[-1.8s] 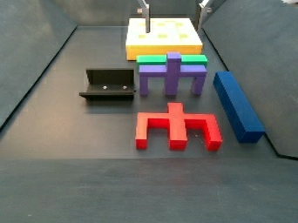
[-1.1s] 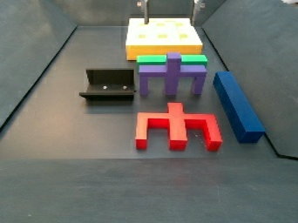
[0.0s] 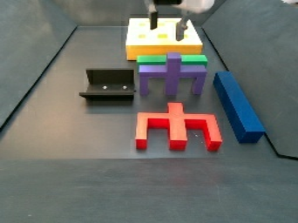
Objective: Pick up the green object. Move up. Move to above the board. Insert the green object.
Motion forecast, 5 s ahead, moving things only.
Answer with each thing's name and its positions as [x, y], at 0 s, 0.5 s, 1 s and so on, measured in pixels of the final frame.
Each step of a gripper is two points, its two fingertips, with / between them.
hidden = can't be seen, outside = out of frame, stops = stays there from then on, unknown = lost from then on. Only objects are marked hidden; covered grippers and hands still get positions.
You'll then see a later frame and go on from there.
gripper: [153, 28]/[177, 38] [159, 38]/[170, 51] [170, 43]/[177, 55] [178, 50]/[182, 64] [178, 49]/[182, 63] [182, 54]/[185, 69] [183, 56]/[187, 70] [184, 61]/[186, 68] stops

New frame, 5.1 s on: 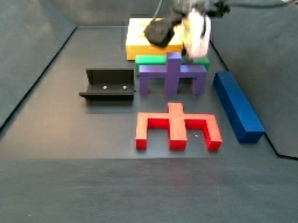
green bar: [172, 65] [176, 36] hidden hidden hidden hidden hidden hidden hidden hidden [168, 3]
gripper: [184, 60]/[186, 67] [189, 32]/[192, 38] outside outside outside outside outside outside outside outside outside

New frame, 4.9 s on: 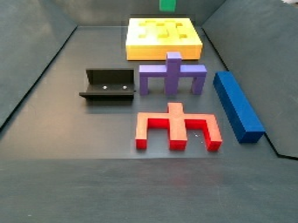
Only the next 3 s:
green bar: [167, 1] [171, 8] [175, 14] [179, 21] [178, 25] [175, 26] [173, 27]
gripper: outside outside [168, 8]/[179, 8] [169, 13]/[180, 12] [168, 18]/[178, 18] [167, 19]/[177, 18] [165, 21]/[175, 20]

